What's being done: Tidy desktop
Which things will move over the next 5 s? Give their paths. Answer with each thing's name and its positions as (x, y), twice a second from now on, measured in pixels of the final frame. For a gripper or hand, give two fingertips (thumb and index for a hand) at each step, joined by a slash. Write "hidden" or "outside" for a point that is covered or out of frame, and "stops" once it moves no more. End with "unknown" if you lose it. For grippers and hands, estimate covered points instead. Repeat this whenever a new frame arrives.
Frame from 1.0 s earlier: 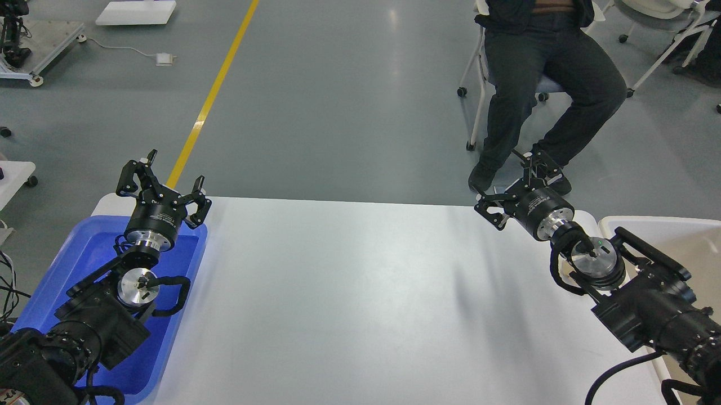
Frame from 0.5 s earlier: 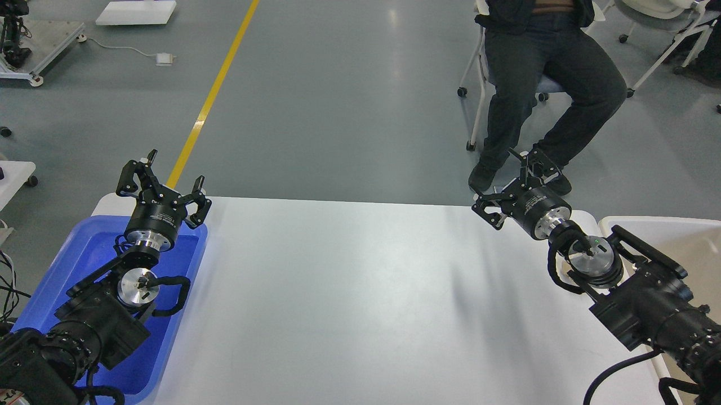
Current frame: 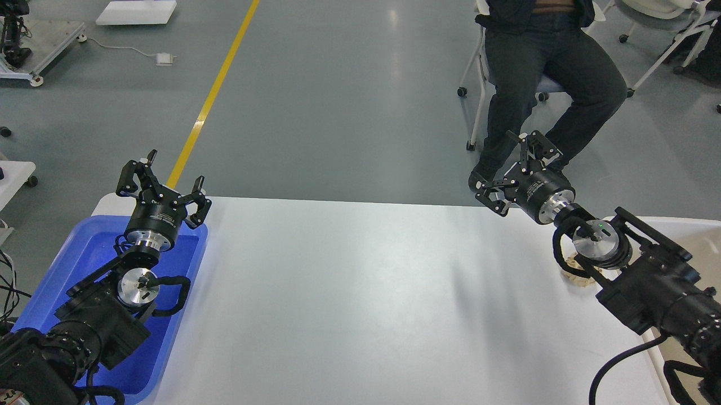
crumpled brown paper ball: (581, 268) (581, 268) (581, 268) (581, 268) (581, 268) (581, 268) (580, 268) (579, 268) (580, 266) (598, 238) (649, 183)
robot's right gripper: (514, 134)/(481, 169) (524, 137)/(510, 181) (558, 178)/(583, 208) (563, 216)/(603, 225) (548, 239)/(588, 243) (557, 248)/(599, 250) (557, 255)/(597, 257) (559, 262)/(572, 262) (569, 261)/(569, 261) (577, 241)/(577, 241) (640, 171)/(640, 171)

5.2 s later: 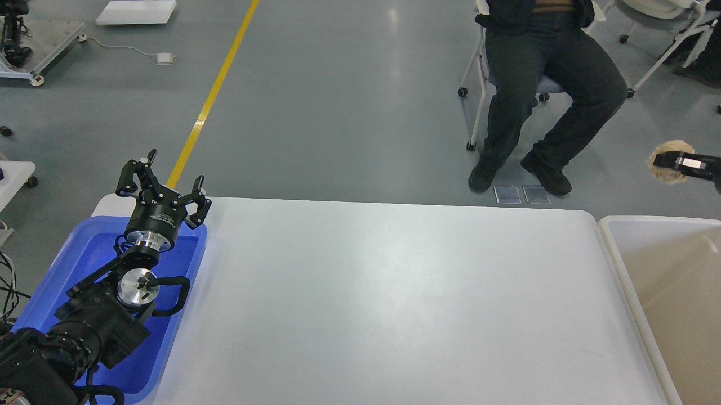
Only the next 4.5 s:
crumpled brown paper ball: (671, 162) (719, 147) hidden (713, 297) (710, 310) hidden hidden hidden hidden hidden
grey wheeled chair: (518, 70) (518, 70) (506, 70) (456, 71) (402, 67) (337, 60) (284, 56) (247, 53) (224, 55) (215, 57)
hand on the left: outside outside (554, 82)/(550, 89) (488, 62)/(481, 72) (364, 20)/(354, 30) (284, 11)/(279, 19) (223, 22)/(219, 31) (193, 43)/(187, 53) (188, 58)/(179, 72) (187, 68)/(177, 83)
hand on the right: outside outside (556, 61)/(556, 74) (507, 70)/(508, 81) (440, 71)/(440, 81) (354, 60)/(355, 70) (295, 51)/(297, 61) (251, 52)/(253, 62) (223, 62)/(225, 71) (216, 69)/(219, 79)
robot's right gripper: (664, 148)/(664, 148) outside outside outside outside outside outside outside/(686, 147) (673, 82)/(615, 109) (568, 122)/(521, 143)

